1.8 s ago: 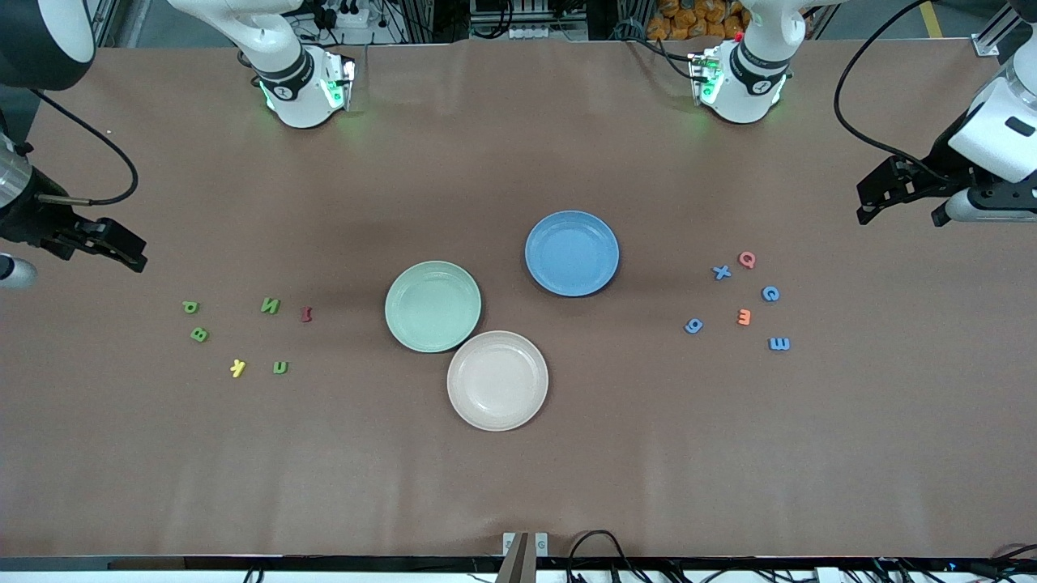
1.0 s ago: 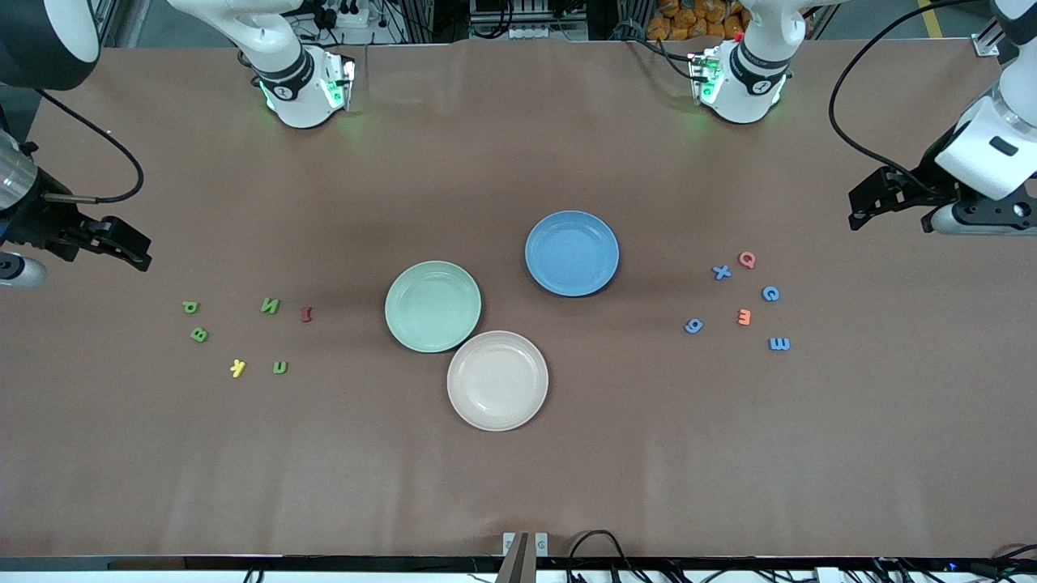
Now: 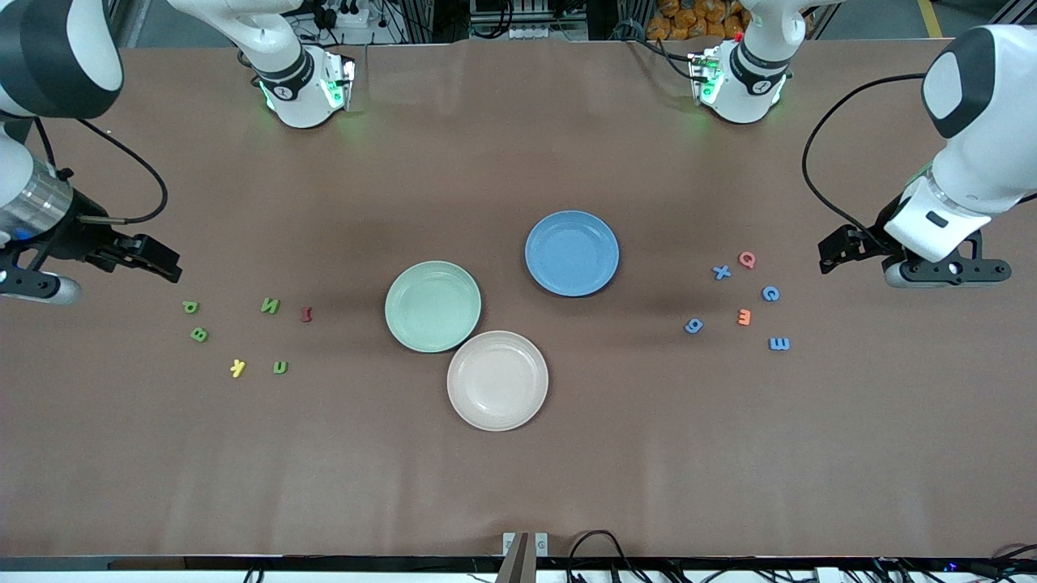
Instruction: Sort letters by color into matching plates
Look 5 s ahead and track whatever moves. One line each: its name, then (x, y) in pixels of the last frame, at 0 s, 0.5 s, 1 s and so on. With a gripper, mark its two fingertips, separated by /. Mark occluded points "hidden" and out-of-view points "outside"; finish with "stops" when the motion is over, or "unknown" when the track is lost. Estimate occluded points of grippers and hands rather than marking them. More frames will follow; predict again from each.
robot's left gripper: (824, 271)/(881, 270) (821, 287)/(875, 286) (805, 303)/(857, 303) (797, 308)/(847, 308) (788, 312)/(836, 313) (785, 321)/(831, 321) (783, 329)/(828, 328) (777, 336)/(820, 334) (769, 343)/(810, 342) (765, 347)/(803, 346) (765, 347)/(801, 346)
robot's right gripper: (118, 268)/(177, 277) (137, 280)/(192, 291) (158, 289)/(209, 302) (183, 293)/(230, 305) (205, 289)/(249, 302) (221, 297)/(263, 308) (219, 292)/(261, 298) (219, 292)/(261, 295) (227, 296)/(268, 299) (233, 302)/(272, 305) (236, 305)/(275, 309)

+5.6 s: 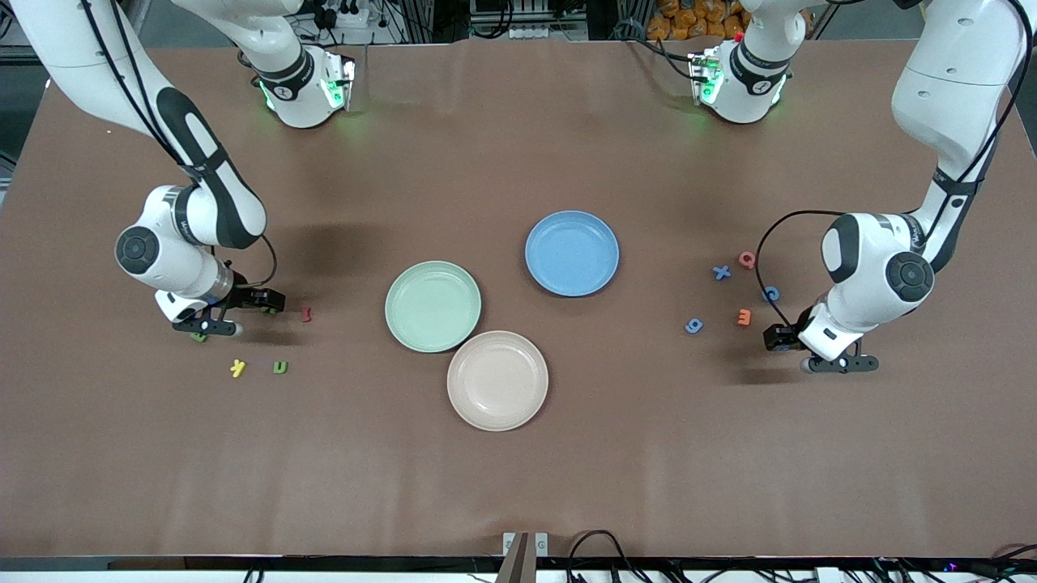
robot's left gripper: (769, 347)/(801, 347) (766, 347)/(796, 346) (770, 348)/(792, 348) (769, 348)/(786, 348) (756, 345)/(773, 344) (745, 336)/(763, 334) (709, 324)/(727, 321) (694, 321)/(712, 318) (686, 319)/(704, 315) (669, 313)/(687, 309) (640, 304)/(657, 299)

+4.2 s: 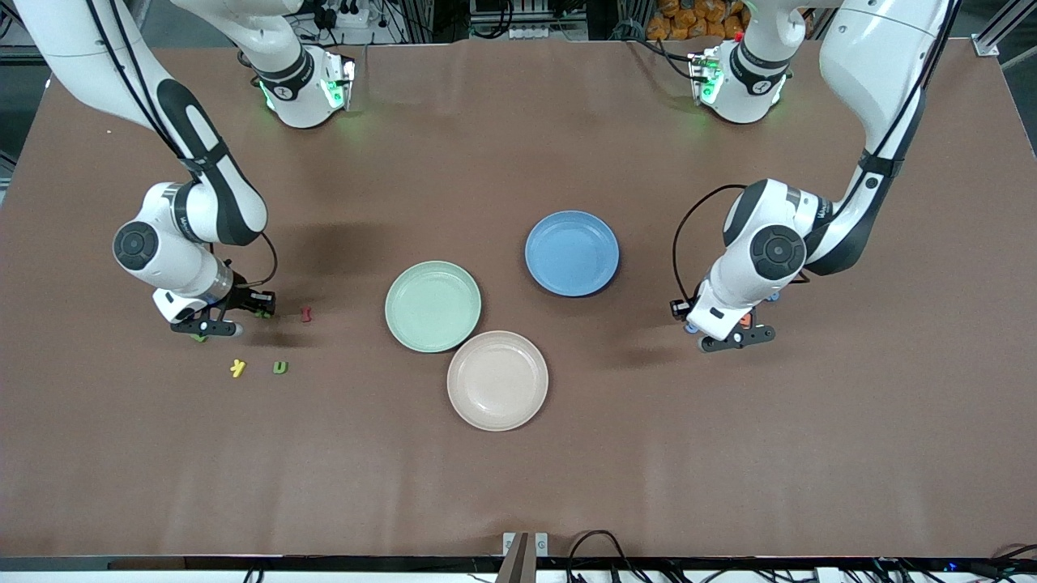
green letter N: (262, 309) (261, 309) (260, 310) (259, 311) (260, 313) (263, 313) (271, 314) (288, 314) (306, 312) (322, 309) (340, 307)
robot's left gripper: (683, 317)/(701, 314) (651, 308)/(669, 304) (634, 301)/(652, 296) (616, 292)/(633, 287) (599, 282)/(616, 276) (590, 275)/(607, 270) (583, 270)/(599, 264) (574, 264)/(591, 258) (564, 270)/(595, 258) (560, 275)/(599, 261) (568, 282)/(607, 271)
robot's right gripper: (257, 309)/(271, 310) (255, 309)/(269, 310) (254, 311)/(268, 312) (253, 313)/(267, 314) (253, 314)/(267, 315) (257, 315)/(271, 316) (263, 315)/(277, 317) (280, 316)/(294, 318) (299, 312)/(313, 314) (313, 310)/(327, 313) (331, 306)/(345, 310)

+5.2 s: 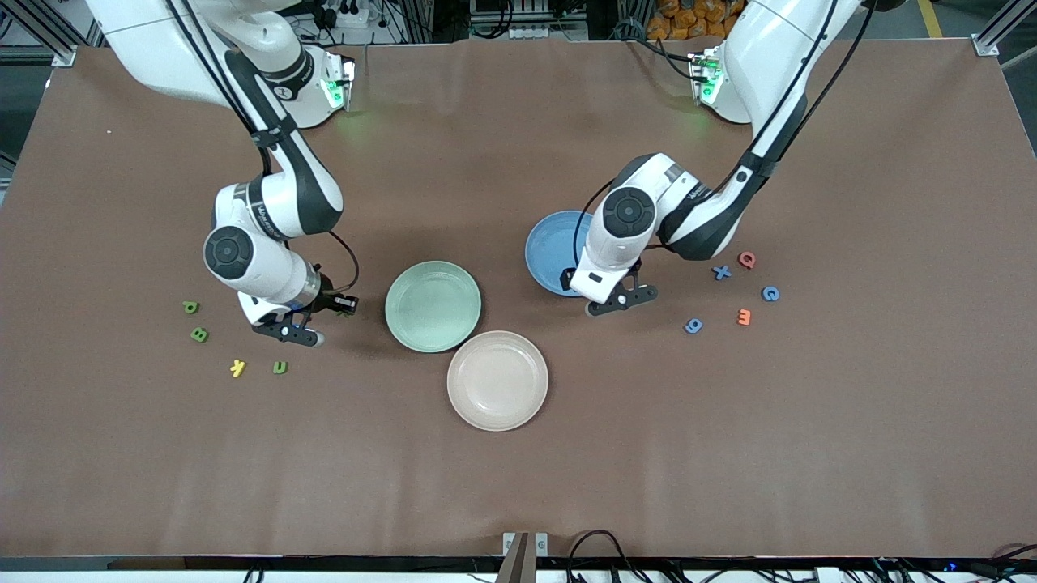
green letter N: (347, 306) (368, 303) (392, 306) (410, 312) (415, 319) stops
robot's left gripper: (574, 287)/(613, 276) (590, 291)/(632, 283) (607, 300)/(650, 292) (631, 309)/(675, 306) (657, 315)/(702, 321) (669, 316)/(713, 329) (674, 314)/(716, 329) (676, 316)/(717, 335) (681, 318)/(720, 339) (684, 313)/(721, 335) (677, 311)/(714, 333)
robot's right gripper: (337, 306)/(351, 309) (361, 302)/(375, 306) (386, 301)/(400, 305) (405, 306)/(419, 311) (400, 301)/(430, 313) (393, 300)/(430, 316) (367, 314)/(405, 327) (335, 326)/(375, 335) (306, 335)/(347, 339) (272, 344)/(315, 342) (254, 351)/(297, 346)

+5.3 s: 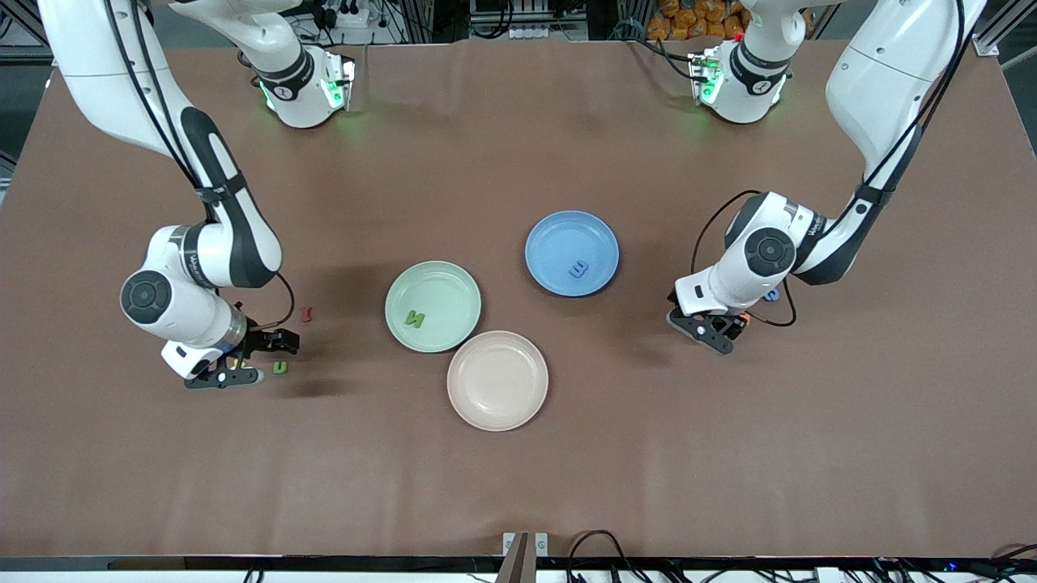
robot's left gripper: (677, 311)/(712, 333) (678, 313)/(707, 331) (682, 315)/(708, 331) (687, 319)/(702, 328) (689, 321)/(700, 327) (691, 322)/(701, 328) (687, 322)/(698, 328) (672, 319)/(684, 324) (662, 313)/(674, 317) (657, 309)/(668, 313) (651, 307)/(663, 312)
robot's right gripper: (250, 354)/(293, 350) (255, 361)/(297, 357) (256, 364)/(298, 360) (257, 365)/(297, 361) (264, 366)/(293, 363) (269, 367)/(290, 365) (272, 367)/(287, 366) (272, 368)/(285, 367) (265, 371)/(278, 370) (264, 369)/(277, 368) (261, 363)/(273, 362)

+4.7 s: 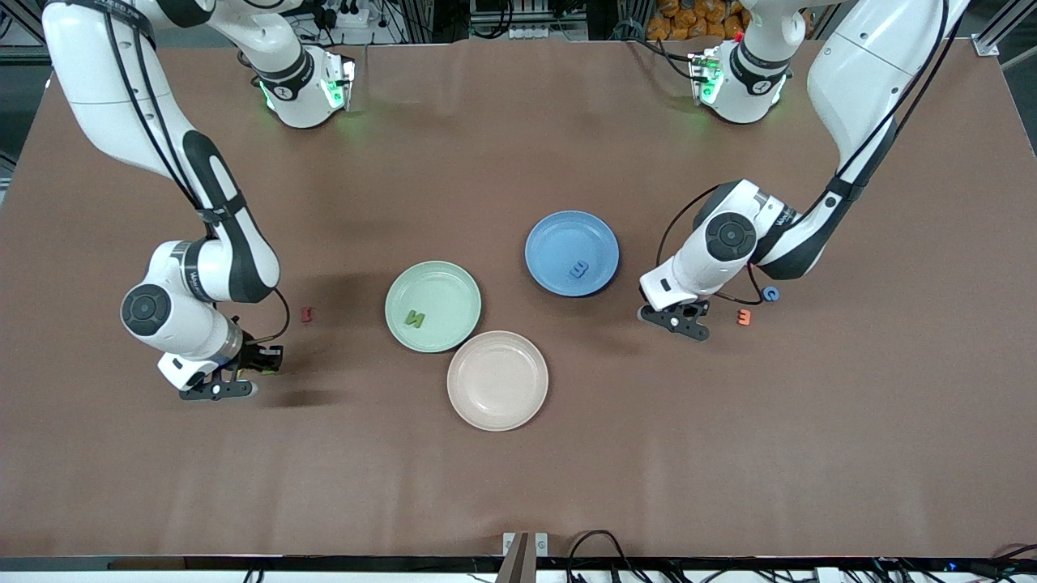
green letter U: (269, 366) (264, 359) (269, 356) (292, 353) (313, 352) (341, 344) (371, 336) (398, 325) (419, 314) (429, 319) (429, 319)
robot's left gripper: (654, 308)/(666, 312) (651, 308)/(662, 312) (643, 303)/(655, 307) (631, 296)/(643, 300) (613, 286)/(625, 289) (606, 283)/(618, 286) (600, 274)/(612, 276) (595, 269)/(607, 271) (585, 264)/(597, 265) (572, 255)/(584, 255) (565, 255)/(578, 254)
robot's right gripper: (263, 367)/(275, 366) (259, 360)/(272, 359) (265, 358)/(278, 357) (287, 356)/(299, 355) (308, 352)/(321, 352) (333, 346)/(346, 347) (361, 338)/(373, 338) (385, 327)/(398, 328) (407, 315)/(419, 316) (411, 310)/(431, 311) (397, 308)/(438, 312)

